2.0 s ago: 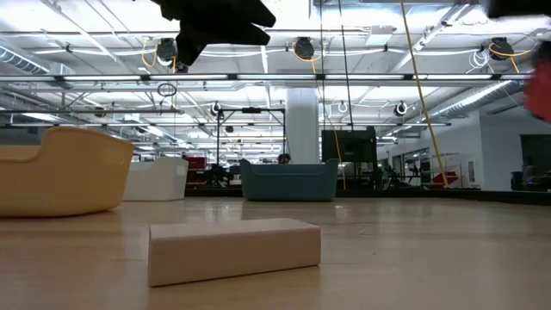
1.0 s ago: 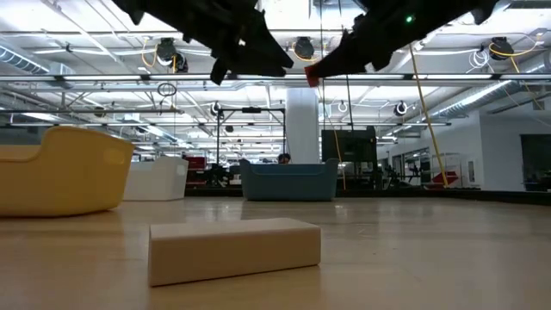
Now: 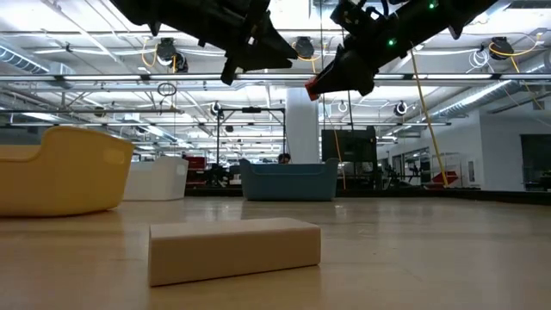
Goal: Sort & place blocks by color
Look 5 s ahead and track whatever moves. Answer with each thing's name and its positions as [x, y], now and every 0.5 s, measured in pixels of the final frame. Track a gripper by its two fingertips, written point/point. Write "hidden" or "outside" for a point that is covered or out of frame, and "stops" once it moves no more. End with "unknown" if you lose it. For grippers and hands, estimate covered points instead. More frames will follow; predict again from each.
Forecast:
red block: [313, 90] [303, 76] [306, 99] [308, 123] [308, 137] hidden hidden hidden hidden hidden hidden
robot's left gripper: [292, 63]/[297, 57] [283, 74]/[295, 59] [284, 72]/[295, 58] [285, 74]/[296, 60] [284, 75]/[296, 62] [271, 112]/[283, 94] [275, 128]/[288, 99] [214, 123]/[228, 67] [251, 72]/[267, 5] [253, 64]/outside outside
robot's right gripper: [313, 89]/[315, 85] [304, 78]/[305, 72] [308, 98]/[310, 92] [308, 130]/[311, 126] [308, 137]/[313, 132] [313, 103]/[319, 102] [346, 60]/[346, 70] [418, 29]/[403, 56] [471, 1]/[441, 39] [478, 22]/[447, 56] [480, 32]/[449, 64]

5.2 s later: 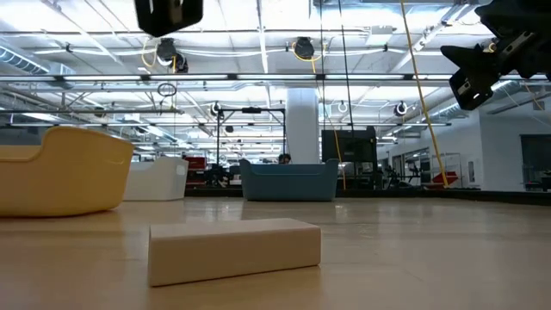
beige rectangular block: [234, 251] [234, 251] [234, 251] [234, 251] [234, 251] [234, 250] [239, 239] [240, 167] [172, 31] hidden hidden
robot's left gripper: outside [271, 86]/[300, 21] [231, 163]/[275, 102] [225, 187]/[277, 117] [220, 226]/[229, 211] [229, 245]/[202, 290] [232, 249]/[224, 273] [270, 156]/[272, 140] [151, 27]/outside outside outside

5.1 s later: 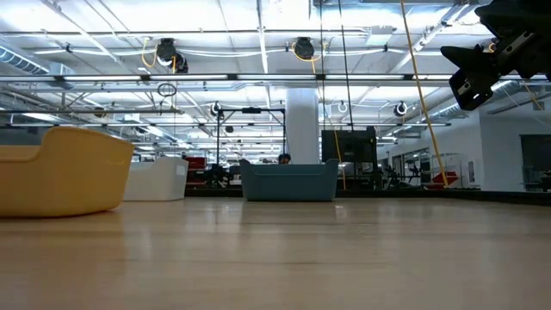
robot's left gripper: outside outside outside outside outside outside outside outside outside outside [142, 44]/[112, 8]

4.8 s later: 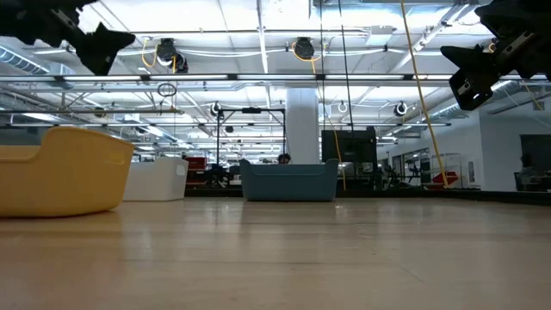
robot's left gripper: [134, 37]/outside [145, 46]/[114, 10] [145, 28]/outside [147, 60]/[113, 31] [145, 81]/[111, 56] stops

